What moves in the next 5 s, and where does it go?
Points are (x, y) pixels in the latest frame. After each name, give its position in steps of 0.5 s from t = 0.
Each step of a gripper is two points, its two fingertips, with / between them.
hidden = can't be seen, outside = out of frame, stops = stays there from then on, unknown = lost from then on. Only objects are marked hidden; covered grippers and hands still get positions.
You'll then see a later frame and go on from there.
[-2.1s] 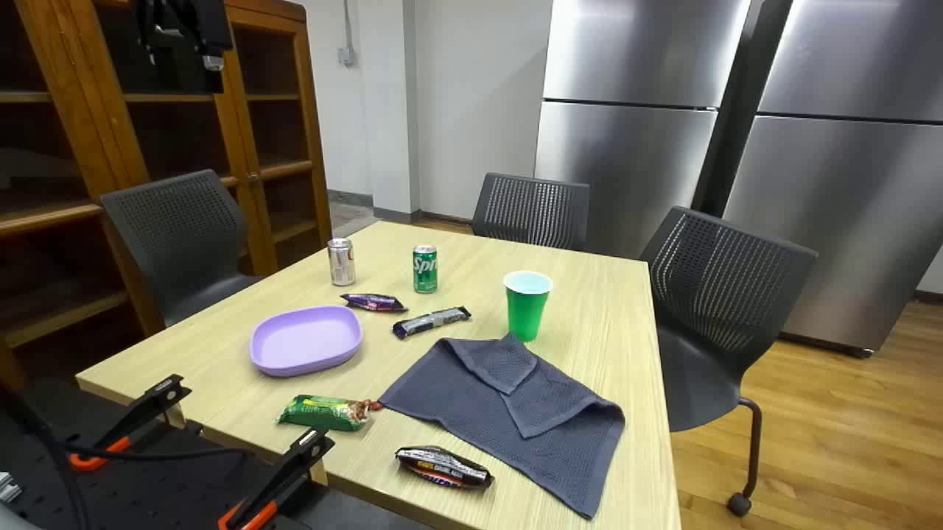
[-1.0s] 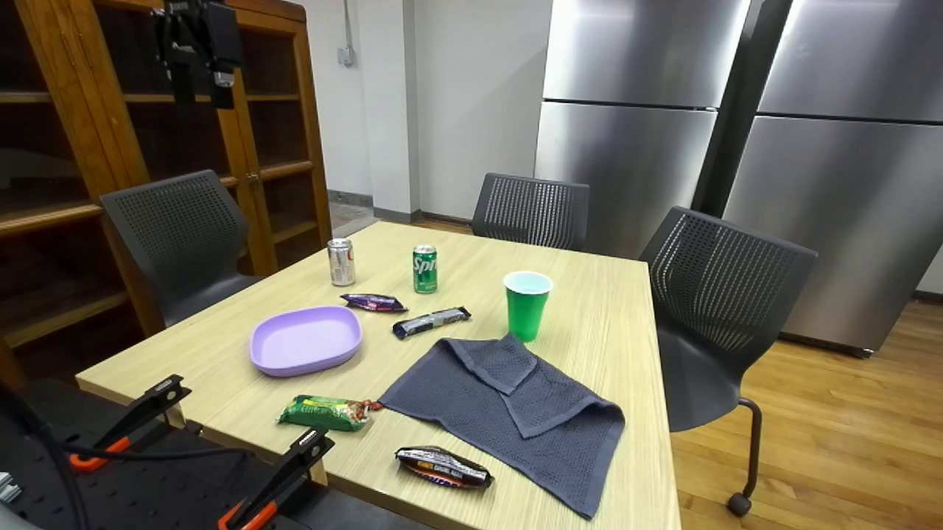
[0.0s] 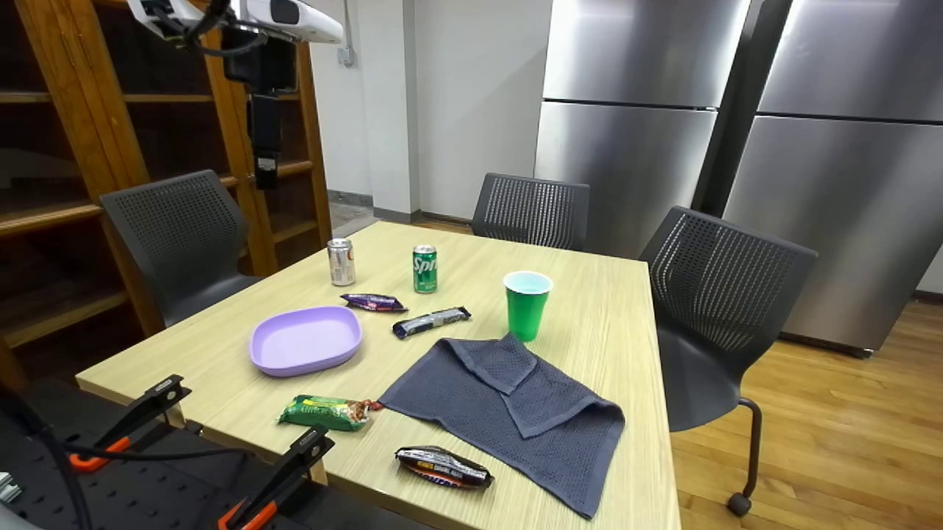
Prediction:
gripper: (266, 188)/(262, 178) (278, 228)/(278, 211) (275, 270)/(281, 247) (288, 309)/(302, 282) (291, 358)/(315, 328) (292, 391)/(322, 361) (295, 406)/(327, 378) (302, 417)/(332, 391) (306, 414)/(335, 388) (312, 408)/(340, 381) (299, 417)/(328, 389)

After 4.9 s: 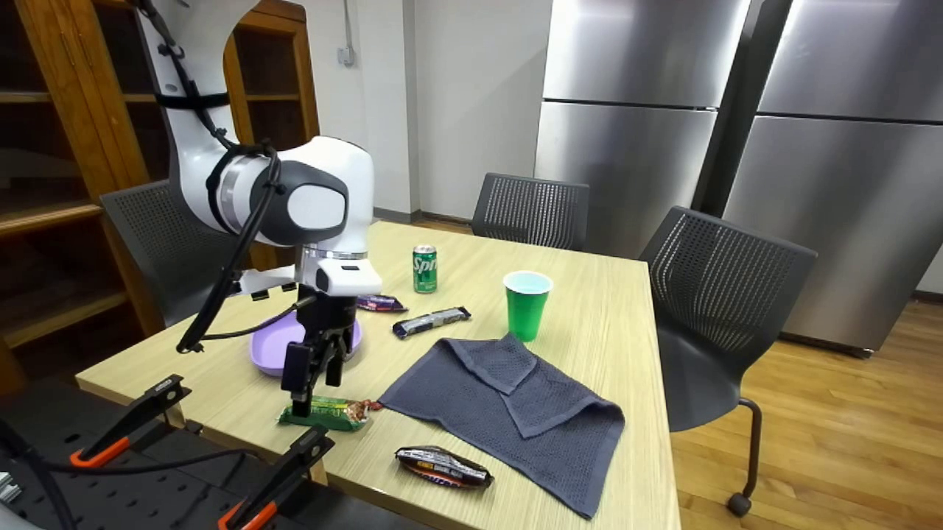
green granola bar: (326, 412) (326, 412) (326, 412) (325, 413) (323, 414) (321, 399) (309, 368) (302, 340) (303, 320) stops
gripper: (300, 415)/(329, 387) (301, 425)/(328, 392) (303, 430)/(330, 395) (315, 421)/(327, 404) (313, 424)/(323, 409) (313, 411)/(323, 396) (303, 376)/(311, 362) (294, 350)/(300, 337) (298, 328)/(304, 317) (297, 320)/(303, 312) (290, 326)/(294, 318)

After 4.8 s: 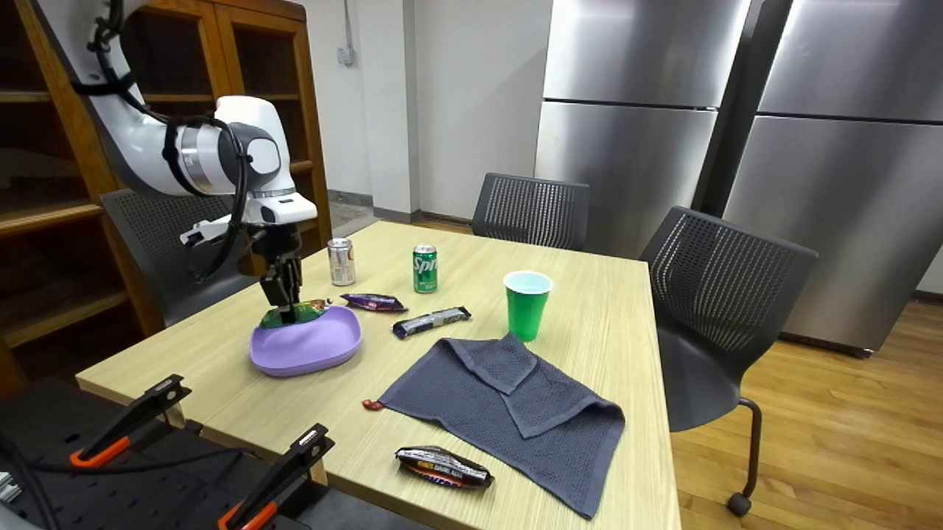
gripper: (289, 322)/(294, 314) (298, 332)/(302, 325) (303, 333)/(306, 325) (303, 332)/(306, 324) (300, 332)/(305, 322) (300, 330)/(309, 312) (299, 324)/(310, 305) (301, 320)/(315, 299) (335, 336)/(353, 312) (358, 362)/(380, 333) (373, 387)/(399, 354)

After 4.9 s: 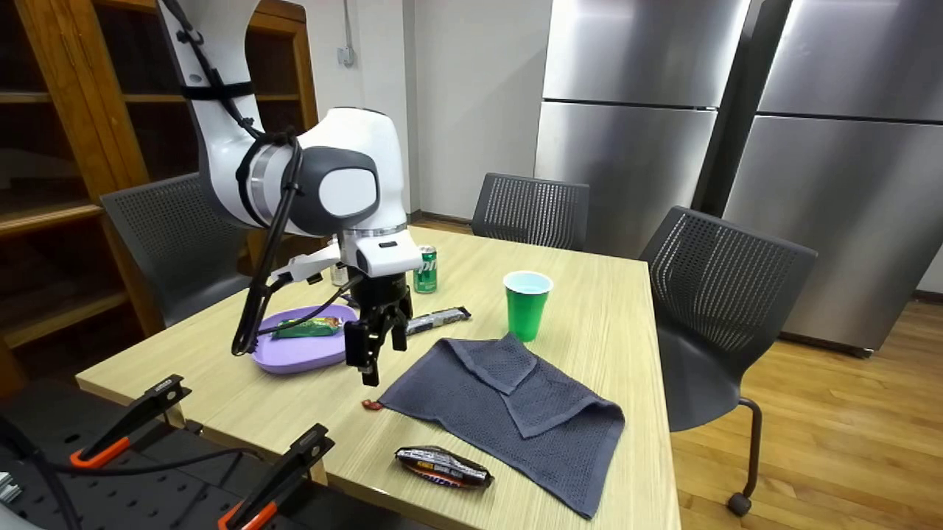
brown Snickers bar: (443, 467) (443, 467) (443, 467) (443, 467) (443, 467) (443, 467) (449, 462) (452, 457) (443, 424) (430, 383) (402, 348)
gripper: (371, 384)/(397, 352) (393, 405)/(418, 370) (412, 439)/(435, 400) (423, 466)/(445, 424) (429, 482)/(449, 438) (433, 485)/(451, 446) (445, 477)/(451, 463) (450, 472)/(453, 466) (449, 441)/(451, 435) (431, 393)/(432, 389) (407, 355)/(408, 351)

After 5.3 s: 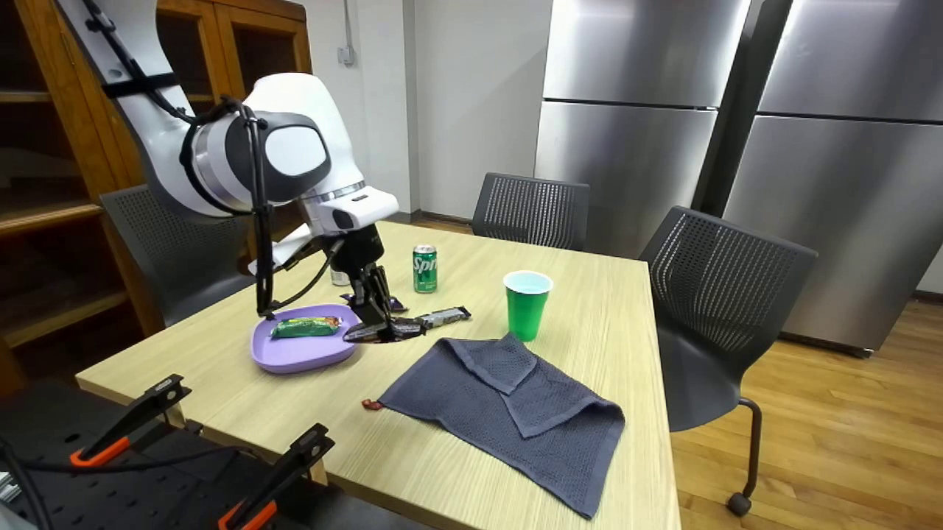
brown Snickers bar: (386, 331) (342, 314) (306, 303) (283, 301) (284, 310) (298, 317) (301, 325) stops
gripper: (388, 340)/(389, 336) (348, 321)/(348, 318) (310, 311)/(311, 308) (283, 307)/(285, 304) (289, 317)/(290, 315) (300, 323)/(302, 320) (302, 332)/(304, 329) (306, 334)/(308, 331) (303, 335)/(306, 330) (299, 336)/(310, 321) (300, 332)/(314, 313)

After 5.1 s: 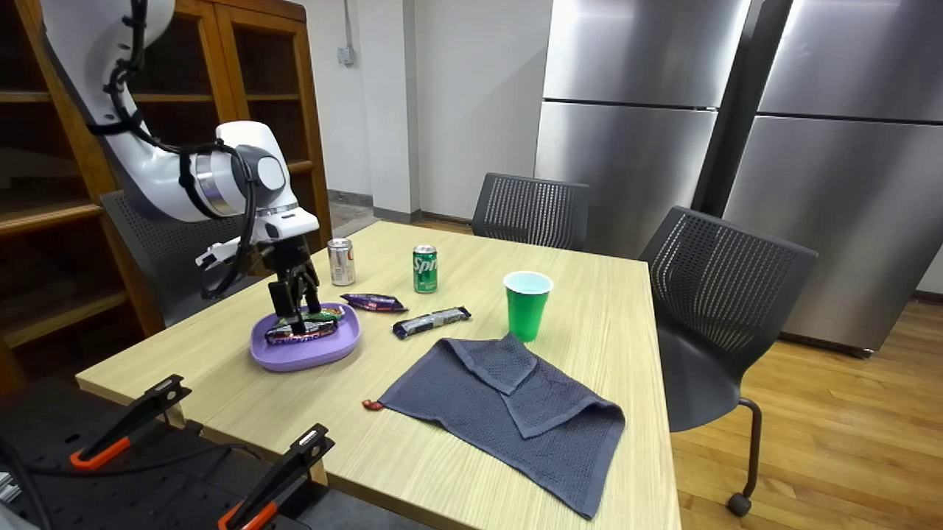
gripper: (300, 332)/(314, 313) (300, 331)/(315, 312) (312, 324)/(328, 303) (313, 323)/(329, 302) (319, 320)/(336, 299) (332, 306)/(346, 285) (349, 301)/(361, 280) (360, 301)/(372, 279) (368, 303)/(379, 282) (369, 307)/(381, 286) (369, 309)/(381, 289)

